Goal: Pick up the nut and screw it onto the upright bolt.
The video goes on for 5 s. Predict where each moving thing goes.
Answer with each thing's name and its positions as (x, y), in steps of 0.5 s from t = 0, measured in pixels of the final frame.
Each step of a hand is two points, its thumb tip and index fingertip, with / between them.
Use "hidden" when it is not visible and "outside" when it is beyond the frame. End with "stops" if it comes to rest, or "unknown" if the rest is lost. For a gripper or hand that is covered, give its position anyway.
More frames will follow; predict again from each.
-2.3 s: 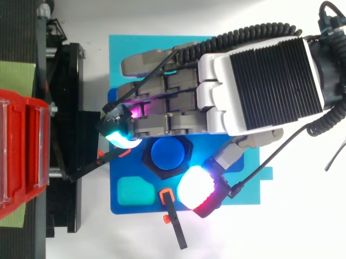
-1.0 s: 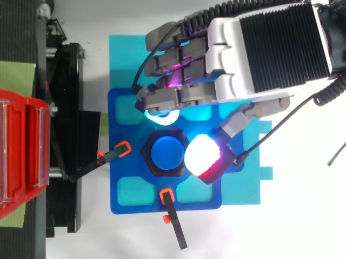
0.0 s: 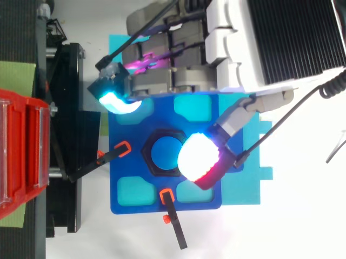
five-fingered robot hand: (195, 158)/(119, 104) (191, 181)/(117, 127) (193, 184)/(126, 132) (195, 180)/(138, 130) (198, 167)/(156, 121) (201, 149)/(166, 108) (202, 145)/(149, 94) (196, 172)/(125, 119) (191, 186)/(123, 133) (194, 178)/(132, 127) (197, 169)/(142, 120)

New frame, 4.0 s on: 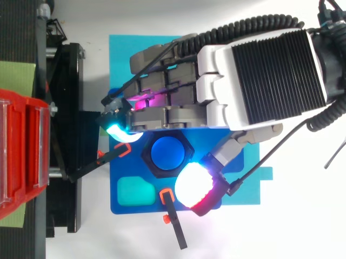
five-fingered robot hand: (191, 186)/(123, 133) (194, 178)/(132, 127) (197, 169)/(142, 120) (201, 161)/(151, 113) (202, 162)/(141, 111) (202, 167)/(132, 115) (201, 173)/(132, 122) (203, 167)/(145, 119) (205, 161)/(159, 117) (205, 157)/(167, 114) (205, 154)/(169, 112)

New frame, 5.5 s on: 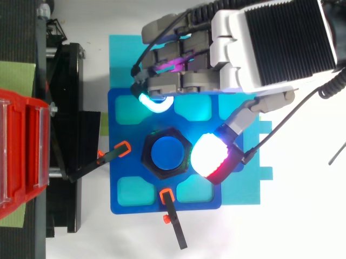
five-fingered robot hand: (206, 156)/(156, 103) (199, 166)/(125, 106) (194, 179)/(128, 124) (189, 193)/(130, 141) (192, 189)/(135, 137) (194, 184)/(139, 132) (196, 180)/(144, 126) (200, 175)/(149, 121) (203, 174)/(148, 118) (203, 178)/(136, 120) (203, 184)/(126, 125)

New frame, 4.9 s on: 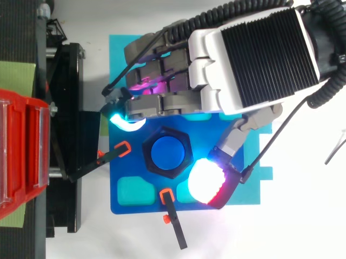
five-fingered robot hand: (203, 181)/(127, 122) (203, 194)/(121, 138) (204, 193)/(127, 138) (206, 189)/(136, 135) (205, 181)/(146, 126) (205, 173)/(157, 121) (207, 170)/(163, 119) (214, 159)/(157, 106) (217, 145)/(134, 91) (213, 169)/(117, 120) (216, 175)/(126, 129)

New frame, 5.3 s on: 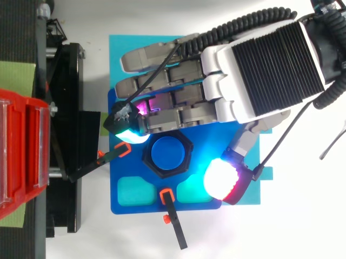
five-fingered robot hand: (218, 179)/(132, 135) (219, 181)/(135, 135) (220, 175)/(141, 129) (220, 170)/(148, 124) (221, 166)/(158, 121) (221, 162)/(164, 119) (221, 162)/(145, 116) (219, 175)/(141, 127) (219, 183)/(140, 133) (220, 178)/(142, 129) (221, 167)/(147, 118)

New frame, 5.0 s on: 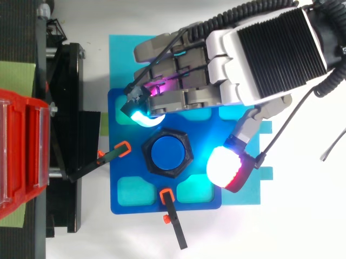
five-fingered robot hand: (221, 167)/(147, 118) (222, 162)/(148, 112) (222, 168)/(151, 119) (224, 162)/(150, 113) (225, 157)/(149, 108) (239, 148)/(159, 97) (278, 133)/(191, 65) (345, 132)/(243, 38) (345, 137)/(253, 49) (345, 130)/(250, 42) (345, 133)/(251, 44)

